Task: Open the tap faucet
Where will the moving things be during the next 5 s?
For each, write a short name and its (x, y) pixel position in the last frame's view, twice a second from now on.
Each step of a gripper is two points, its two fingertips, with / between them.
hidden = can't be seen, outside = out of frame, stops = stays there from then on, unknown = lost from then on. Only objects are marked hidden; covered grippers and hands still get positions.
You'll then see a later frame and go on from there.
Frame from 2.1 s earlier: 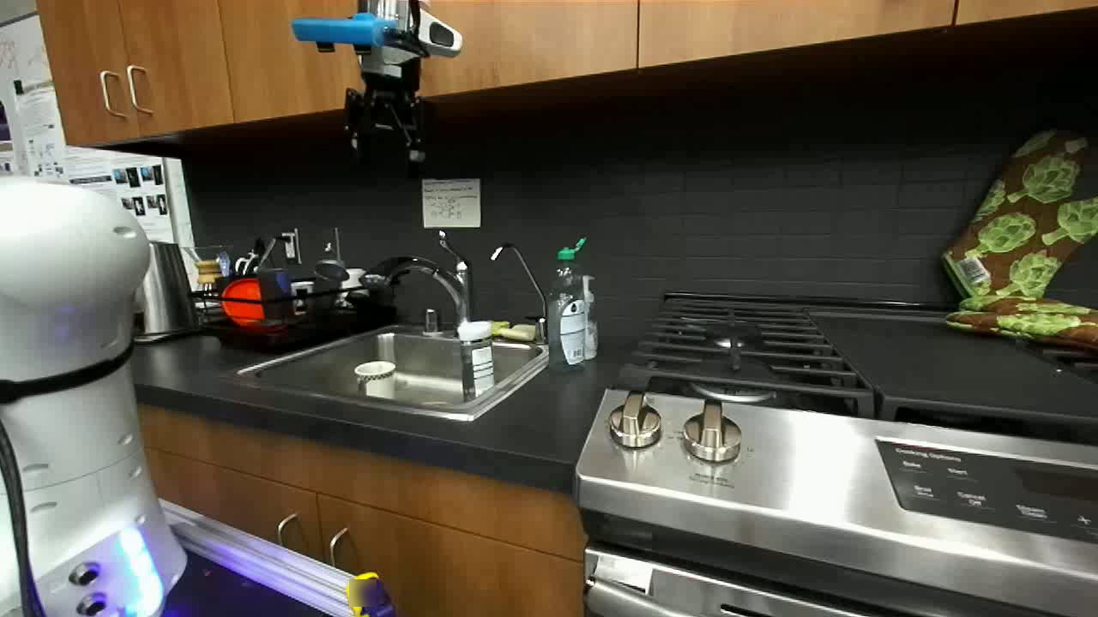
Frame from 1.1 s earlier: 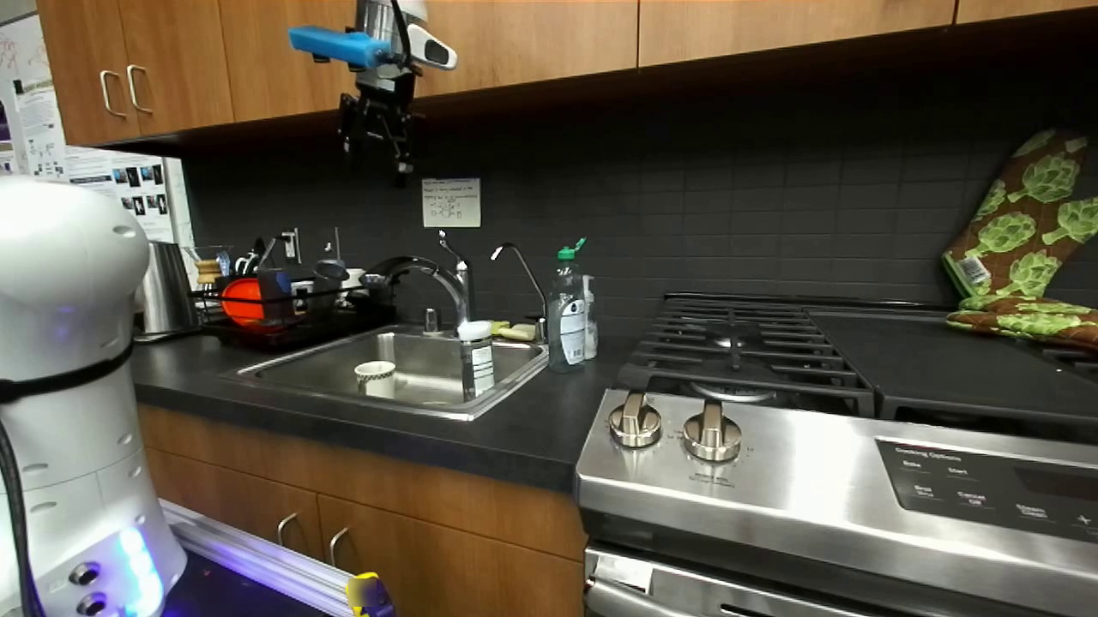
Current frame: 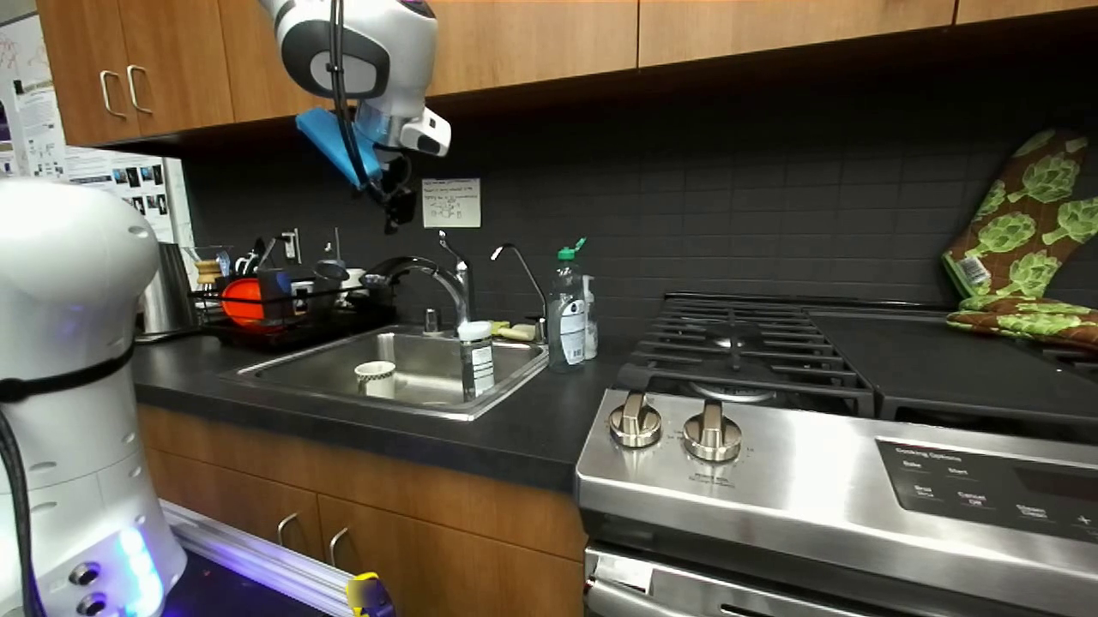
gripper: (390, 234)/(359, 202) (381, 237)/(351, 200) (367, 237)/(338, 198) (368, 226)/(351, 203) (380, 216)/(379, 215) (392, 223)/(392, 222) (397, 232)/(397, 231) (408, 239)/(408, 239) (419, 243)/(418, 242) (429, 248)/(429, 247) (433, 249)/(433, 249)

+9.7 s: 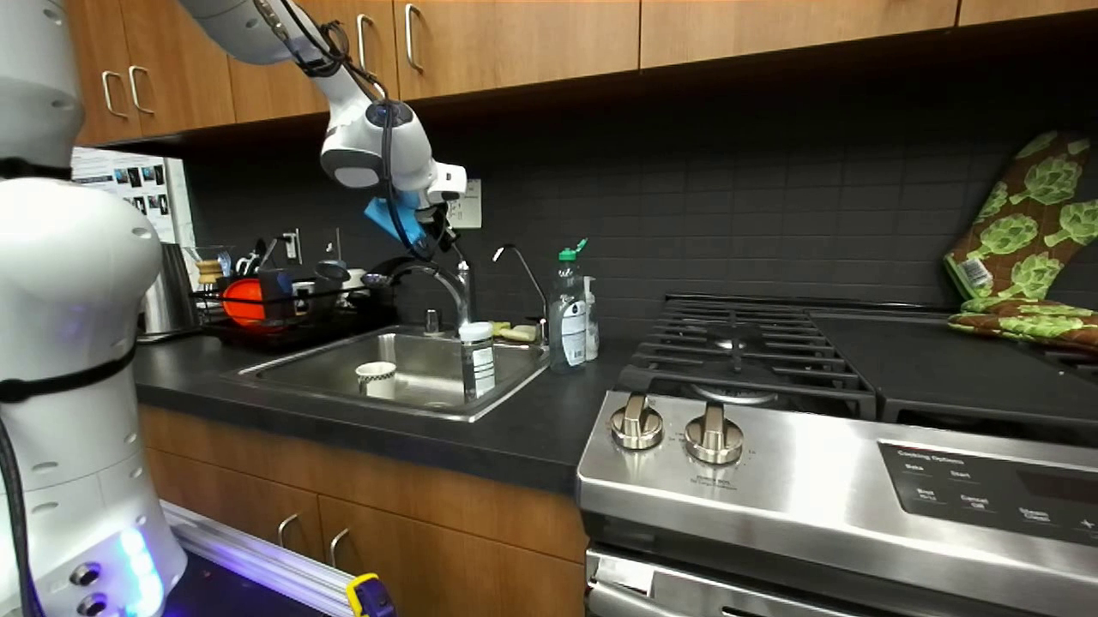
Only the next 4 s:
gripper: (446, 250)/(446, 250) (447, 249)/(446, 249) (447, 249)/(447, 249) (447, 248)/(447, 248) (452, 238)/(452, 238) (473, 191)/(473, 190) (465, 219)/(465, 219) (448, 239)/(447, 238) (426, 246)/(426, 246)

